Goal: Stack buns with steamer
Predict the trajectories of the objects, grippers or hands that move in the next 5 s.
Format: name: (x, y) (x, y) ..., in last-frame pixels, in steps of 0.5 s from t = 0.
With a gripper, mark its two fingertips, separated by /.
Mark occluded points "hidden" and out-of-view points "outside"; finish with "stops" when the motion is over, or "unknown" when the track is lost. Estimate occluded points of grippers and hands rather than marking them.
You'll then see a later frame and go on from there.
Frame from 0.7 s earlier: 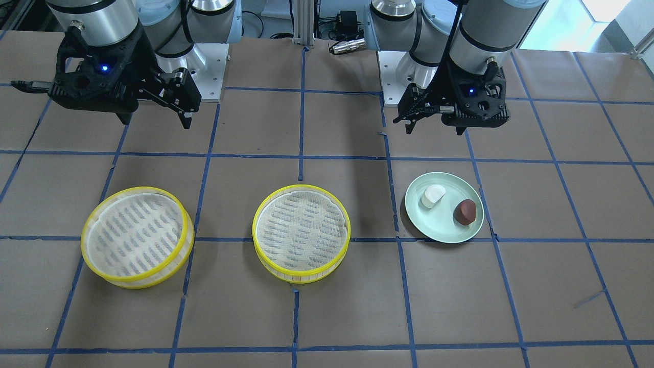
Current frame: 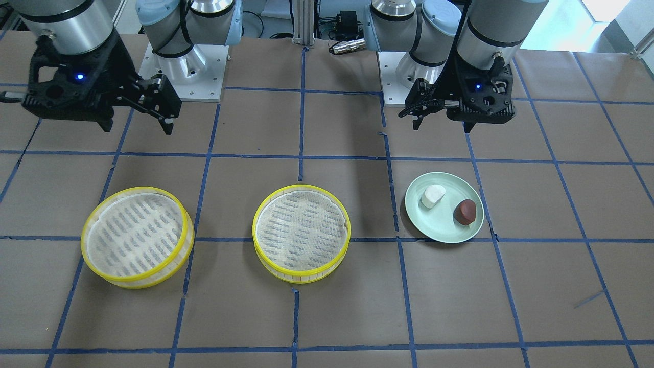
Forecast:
yellow-rimmed steamer tray: (137, 237) (137, 237) (137, 237) (136, 237) (134, 236) (123, 218) (112, 200) (113, 195) (128, 197) (167, 207) (212, 214)
white bun: (432, 195) (432, 195) (432, 195) (432, 195) (432, 195) (430, 199) (428, 202) (382, 209) (332, 218) (314, 235) (300, 247)
robot's left gripper: (463, 130)/(417, 127) (485, 142)/(443, 137) (473, 174)/(435, 168) (462, 193)/(427, 188) (449, 192)/(429, 189) (436, 190)/(433, 190) (434, 195)/(433, 194) (373, 193)/(371, 193) (311, 215)/(309, 215) (319, 217)/(291, 215) (399, 231)/(359, 226)
robot's right gripper: (168, 131)/(112, 128) (93, 158)/(44, 156) (89, 210)/(53, 211) (102, 231)/(75, 231) (91, 232)/(88, 232) (66, 215)/(62, 215) (59, 194)/(55, 194) (67, 194)/(63, 194) (72, 195)/(68, 195) (93, 199)/(89, 199) (164, 216)/(161, 216)

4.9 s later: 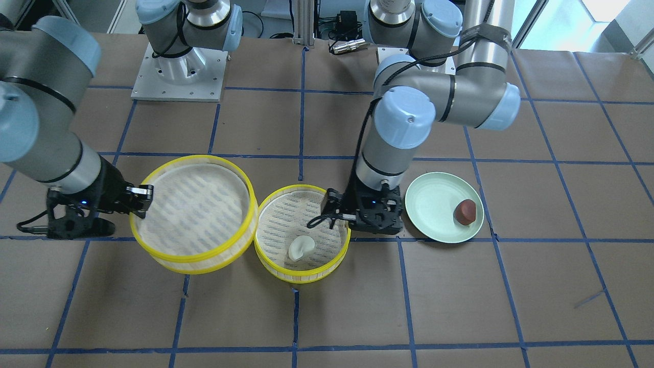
yellow-rimmed steamer tray: (194, 214) (255, 216) (299, 218) stops
brown bun: (465, 212) (465, 212) (466, 213) (470, 216) (475, 220) (465, 221) (438, 220) (406, 217) (351, 206) (318, 197) (318, 192)
robot's left gripper: (369, 228)/(330, 224) (467, 221)/(429, 213) (488, 208)/(455, 199) (476, 207)/(451, 200) (471, 211)/(462, 208) (480, 212)/(475, 211) (451, 213)/(448, 212) (396, 207)/(392, 206) (333, 191)/(329, 191) (325, 192)/(308, 192) (350, 194)/(307, 190)
robot's right gripper: (141, 211)/(138, 212) (218, 217)/(214, 217) (248, 214)/(244, 214) (251, 215)/(248, 215) (252, 216)/(249, 216) (252, 218)/(248, 218) (256, 218)/(244, 218) (247, 198)/(202, 198) (198, 135)/(146, 132) (197, 117)/(145, 115) (198, 116)/(146, 114)

